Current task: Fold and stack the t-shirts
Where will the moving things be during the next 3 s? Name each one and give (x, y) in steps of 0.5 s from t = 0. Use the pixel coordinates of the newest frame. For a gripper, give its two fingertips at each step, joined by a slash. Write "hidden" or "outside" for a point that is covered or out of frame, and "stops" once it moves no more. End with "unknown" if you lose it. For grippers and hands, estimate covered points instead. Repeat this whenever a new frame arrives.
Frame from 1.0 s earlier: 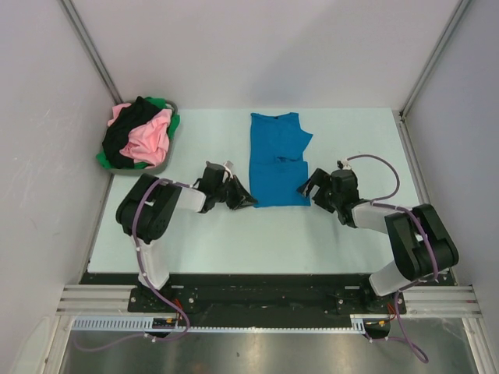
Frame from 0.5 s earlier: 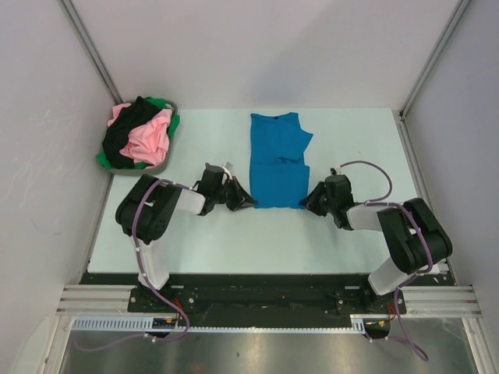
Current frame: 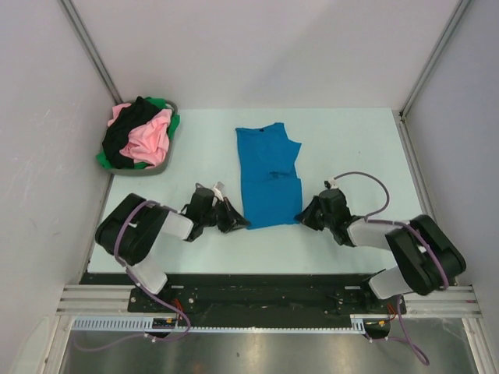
blue t-shirt: (270, 176) (274, 198) (273, 184) (272, 178) (272, 175) stops
robot's left gripper: (250, 224)/(250, 224) (249, 246)/(249, 246) (253, 204)/(253, 204) (246, 177)/(247, 177) (249, 161)/(249, 161) (232, 149)/(247, 135) (215, 182)/(234, 173)
robot's right gripper: (296, 218)/(296, 218) (301, 245)/(301, 245) (301, 201)/(301, 201) (298, 176)/(298, 176) (297, 159)/(297, 159) (293, 133)/(310, 146) (272, 149)/(299, 151)

